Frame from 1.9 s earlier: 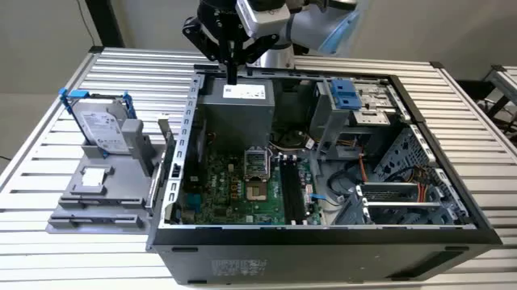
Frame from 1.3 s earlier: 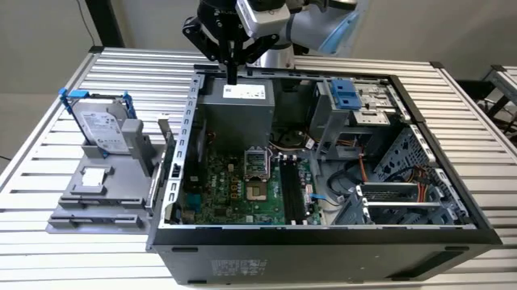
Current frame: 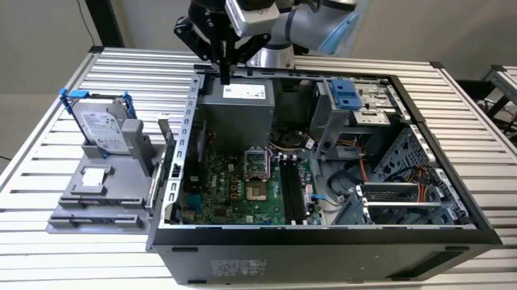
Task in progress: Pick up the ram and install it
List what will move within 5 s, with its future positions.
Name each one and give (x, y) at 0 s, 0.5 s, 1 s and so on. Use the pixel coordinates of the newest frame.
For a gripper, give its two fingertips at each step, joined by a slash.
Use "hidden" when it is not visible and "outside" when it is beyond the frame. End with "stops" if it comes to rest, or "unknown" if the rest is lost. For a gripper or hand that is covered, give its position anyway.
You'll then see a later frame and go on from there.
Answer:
gripper: (226, 81)/(226, 81) (217, 81)/(217, 81) (209, 81)/(209, 81) (199, 80)/(199, 80) (191, 80)/(191, 80) (183, 79)/(183, 79) (174, 79)/(174, 79) (164, 79)/(164, 79) (154, 78)/(154, 78) (144, 78)/(144, 78) (135, 78)/(135, 78)

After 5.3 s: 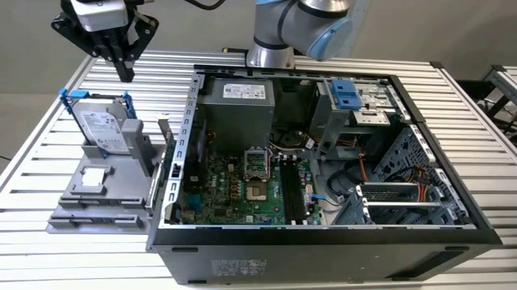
gripper: (129, 77)/(129, 77) (119, 77)/(119, 77) (108, 77)/(108, 77) (97, 76)/(97, 76) (89, 76)/(89, 76) (88, 76)/(88, 76) (85, 76)/(85, 76) (81, 80)/(81, 80) (77, 86)/(77, 86) (73, 92)/(73, 92) (68, 99)/(68, 99)

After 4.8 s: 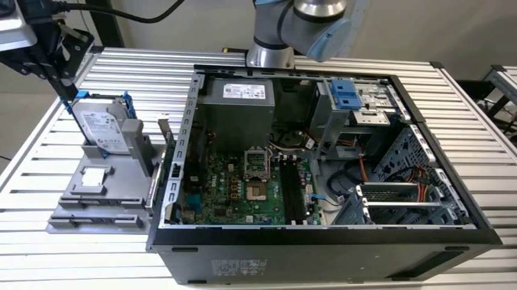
gripper: (70, 96)/(70, 96) (66, 102)/(66, 102) (64, 103)/(64, 103) (59, 110)/(59, 110) (54, 118)/(54, 118) (48, 126)/(48, 126) (42, 131)/(42, 131) stops

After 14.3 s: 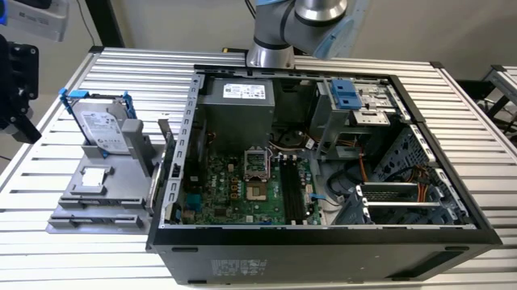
gripper: (31, 137)/(31, 137) (31, 137)/(31, 137) (31, 137)/(31, 137) (31, 137)/(31, 137) (31, 137)/(31, 137) (30, 137)/(30, 137) (30, 137)/(30, 137) (30, 137)/(30, 137) (37, 105)/(8, 159) stops

